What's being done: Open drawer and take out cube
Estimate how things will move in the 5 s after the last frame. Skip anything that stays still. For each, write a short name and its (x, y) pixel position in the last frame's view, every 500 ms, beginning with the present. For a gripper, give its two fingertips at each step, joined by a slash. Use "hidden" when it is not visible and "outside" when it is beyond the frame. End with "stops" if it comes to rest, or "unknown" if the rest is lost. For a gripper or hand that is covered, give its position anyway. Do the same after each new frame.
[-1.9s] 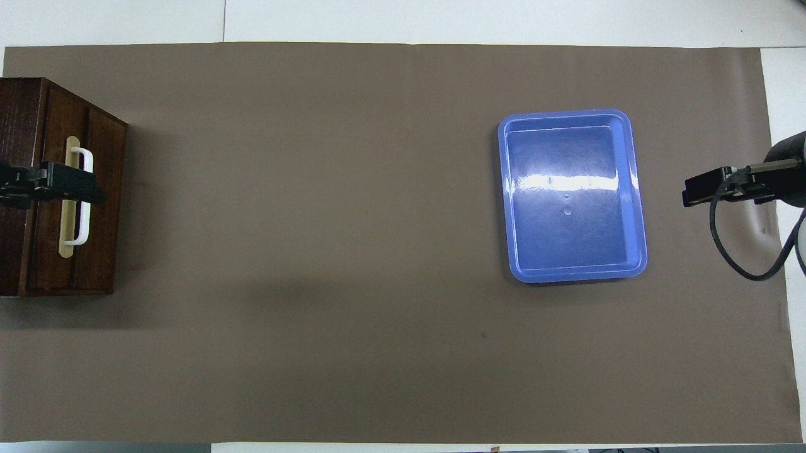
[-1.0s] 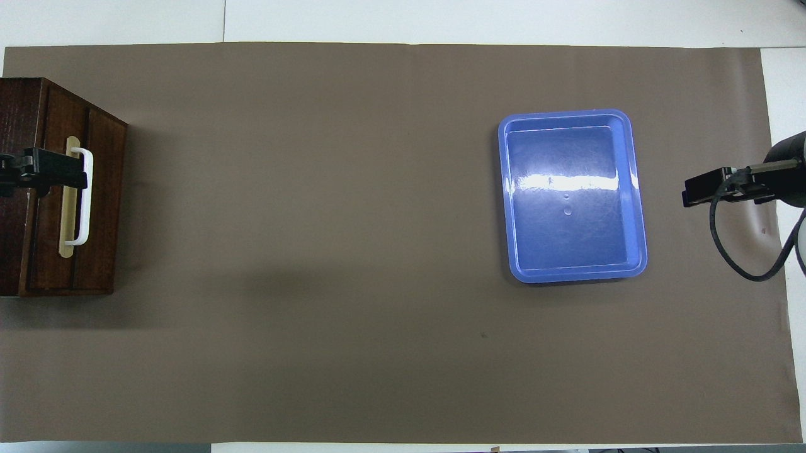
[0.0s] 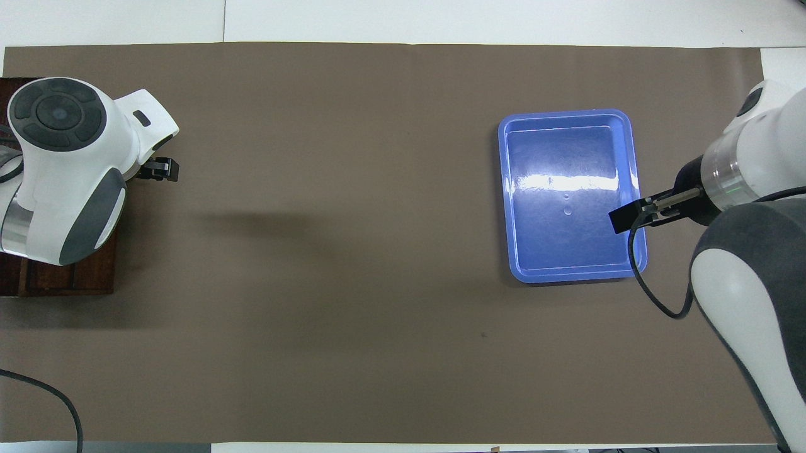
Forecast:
wooden drawer with white handle: (28, 191) (28, 191) (28, 191) (56, 191) (80, 191) (94, 191) stops
robot's left gripper: (157, 173)/(96, 166) (132, 177)/(71, 171) (138, 185)/(81, 179) (178, 177)/(124, 169) (212, 179)/(159, 172) (225, 176)/(172, 173) (226, 175)/(172, 173) (211, 135)/(154, 147) (121, 129)/(63, 151) (112, 183)/(55, 200) (122, 199)/(67, 216)
robot's right gripper: (681, 207)/(619, 224) (633, 192)/(589, 229) (566, 184)/(550, 236) (496, 177)/(497, 232) (427, 195)/(435, 253) (400, 207)/(411, 265) (376, 204)/(387, 255) (361, 201)/(370, 252) (339, 198)/(348, 247) (323, 193)/(332, 243) (312, 190)/(321, 240)

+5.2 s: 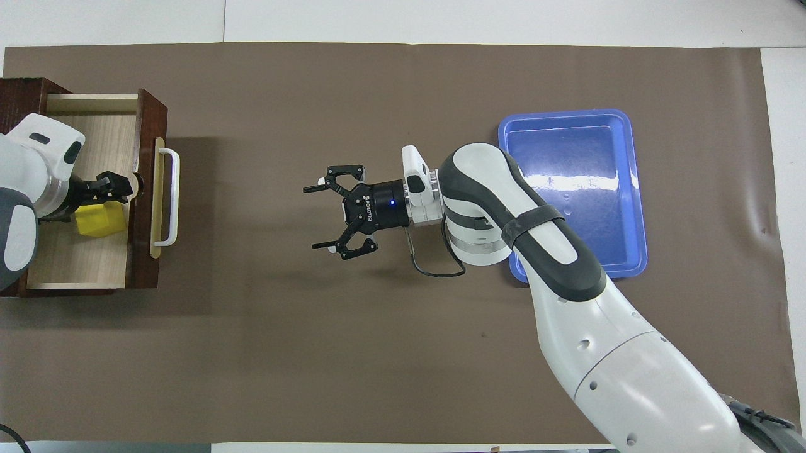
yellow cube: (99, 216) (99, 218) (73, 206) (107, 188) (196, 187) (249, 205) (272, 218) (276, 218) (274, 216) stops
robot's left gripper: (122, 196)/(67, 214) (113, 200)/(82, 211) (87, 187)/(52, 198) (102, 165)/(69, 188) (190, 152)/(185, 185) (246, 198)/(244, 228) (260, 203)/(259, 233) (262, 204)/(262, 234) (260, 203)/(260, 233) (254, 199)/(256, 229) (253, 199)/(256, 229)
robot's right gripper: (305, 192)/(314, 243) (296, 191)/(301, 242) (291, 182)/(294, 233) (290, 180)/(293, 232) (286, 181)/(289, 233) (280, 190)/(287, 242) (276, 186)/(282, 238) (275, 186)/(281, 237) (274, 188)/(279, 236) (268, 200)/(271, 230) (267, 200)/(270, 230)

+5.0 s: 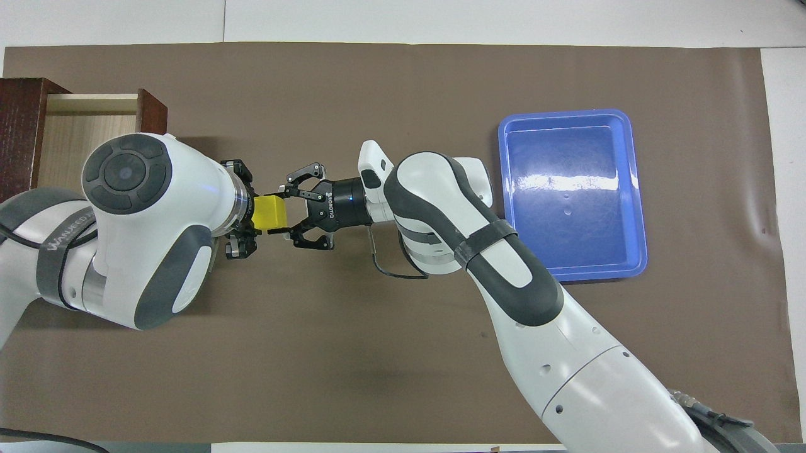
wooden drawer with white handle: (96, 191) (96, 191) (96, 191) (85, 191) (53, 191) (33, 192) stops
yellow cube: (270, 211) (264, 210) (271, 201) (326, 183) (430, 161) (509, 164) (542, 194) (544, 205) stops
robot's left gripper: (253, 199)/(256, 229) (245, 184)/(248, 236) (168, 172)/(172, 226) (153, 171)/(153, 222) (125, 169)/(123, 220) (59, 170)/(57, 222) (77, 135)/(61, 194) (74, 178)/(9, 220) (24, 182)/outside (36, 198)/outside (60, 212)/outside
robot's right gripper: (267, 200)/(270, 230) (265, 198)/(268, 228) (269, 192)/(271, 222) (317, 175)/(323, 205) (419, 150)/(425, 178) (516, 149)/(521, 175) (539, 186)/(544, 210) (538, 195)/(543, 219) (539, 186)/(549, 227) (558, 169)/(567, 213) (581, 145)/(586, 191)

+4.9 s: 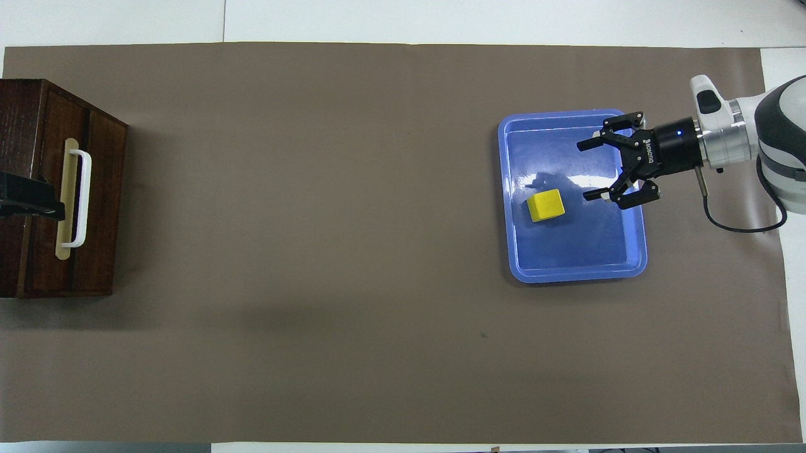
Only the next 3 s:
robot's left gripper: (57, 211)/outside (64, 213)/outside (68, 213)/outside (69, 210)/outside (71, 200)/outside stops
robot's right gripper: (578, 148)/(584, 194) (620, 127)/(608, 175) (690, 145)/(653, 189) (750, 212)/(683, 228) (760, 216)/(690, 222) (764, 209)/(693, 214) (770, 207)/(699, 210)

